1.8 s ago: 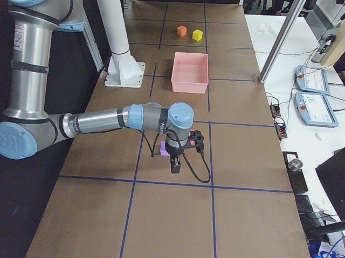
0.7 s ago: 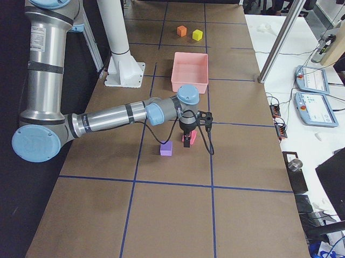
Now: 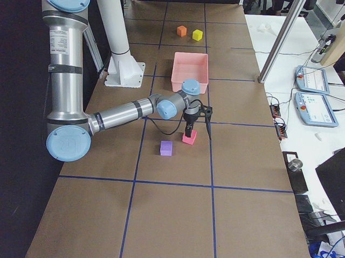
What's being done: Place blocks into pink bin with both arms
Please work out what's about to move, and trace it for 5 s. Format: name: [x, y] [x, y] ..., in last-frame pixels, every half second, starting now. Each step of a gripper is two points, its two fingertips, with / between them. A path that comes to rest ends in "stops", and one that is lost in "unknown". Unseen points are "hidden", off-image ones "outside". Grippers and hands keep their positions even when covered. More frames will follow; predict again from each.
red block: [189, 137] [189, 137] [190, 137] [190, 137] [195, 122] [199, 103] [196, 71] [191, 66] [190, 68] [192, 66] hidden
robot's left gripper: outside outside outside outside outside outside outside outside outside [202, 3]/[197, 7] [205, 18]/[199, 22]
robot's right gripper: [193, 123]/[190, 135] [192, 124]/[189, 136] [189, 127]/[187, 139] [187, 131]/[185, 142] [189, 127]/[188, 134] [198, 100]/[198, 108] [197, 67]/[195, 73] [190, 54]/[188, 60] [193, 53]/[190, 62] [203, 66]/[203, 76] [206, 84]/[209, 95]

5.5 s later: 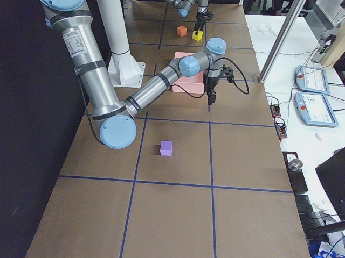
purple block: [166, 148] [166, 148] [166, 148] [166, 148] [166, 148] [166, 148] [166, 148] [166, 148] [167, 145] [172, 135] [177, 125]
yellow block: [197, 35] [196, 35] [198, 35] [200, 34] [196, 43] [189, 59] [181, 74] [180, 79] [180, 82] stops
robot's left gripper: [201, 29]/[196, 33] [198, 32]/[194, 36] [197, 34]/[194, 37] [200, 32]/[197, 35] [203, 33]/[202, 36] [195, 46]/[195, 49] [190, 50]/[189, 56] [189, 51]/[188, 57] stops
robot's right gripper: [206, 91]/[209, 103] [205, 93]/[208, 105] [204, 95]/[208, 108] [200, 108]/[206, 121] [186, 130]/[192, 145] [173, 139]/[178, 155] [172, 136]/[174, 151] [170, 138]/[171, 152] [167, 141]/[168, 154] [166, 144]/[167, 155] [172, 129]/[173, 137]

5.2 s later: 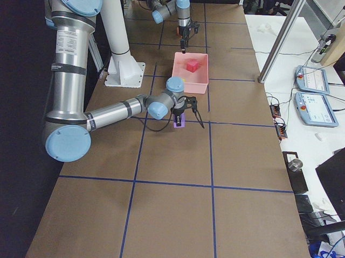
purple block: [179, 120] [190, 86] [194, 72] [194, 72] [193, 74] stops
orange block: [182, 31] [182, 31] hidden hidden hidden [182, 31] [182, 31] [184, 32] [187, 33] [191, 34] [196, 35]
robot's left gripper: [187, 46]/[184, 52] [190, 36]/[185, 41] [192, 26]/[187, 30] [187, 23]/[180, 27] [185, 23]/[178, 27] [185, 25]/[178, 28] [184, 26]/[178, 29] [183, 28]/[177, 31] [183, 30]/[179, 32] [191, 31]/[188, 33] [195, 33]/[194, 36]
robot's right gripper: [179, 115]/[180, 123] [191, 82]/[190, 89] [195, 63]/[193, 69] [196, 58]/[193, 66] [195, 61]/[192, 70] [193, 63]/[191, 72] [193, 65]/[190, 73] [193, 64]/[191, 73] [198, 63]/[197, 73] [205, 74]/[205, 85] [209, 93]/[212, 105]

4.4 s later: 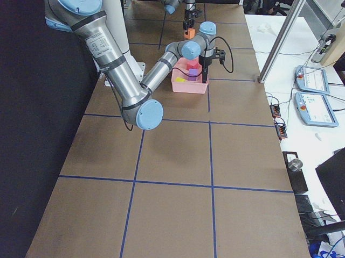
orange block: [189, 33] [194, 35] [191, 41] [184, 50] [182, 59] [180, 69] [179, 72] stops
robot's left gripper: [189, 31]/[185, 33] [195, 32]/[193, 34] [191, 40]/[190, 42] [182, 49]/[181, 53] [181, 44]/[179, 50] [193, 28]/[189, 34] [199, 8]/[194, 13] outside outside outside outside
robot's right gripper: [203, 71]/[203, 81] [209, 88]/[211, 99] [208, 110]/[214, 123] [203, 125]/[210, 139] [200, 132]/[207, 147] [190, 147]/[198, 163] [173, 158]/[177, 176] stops

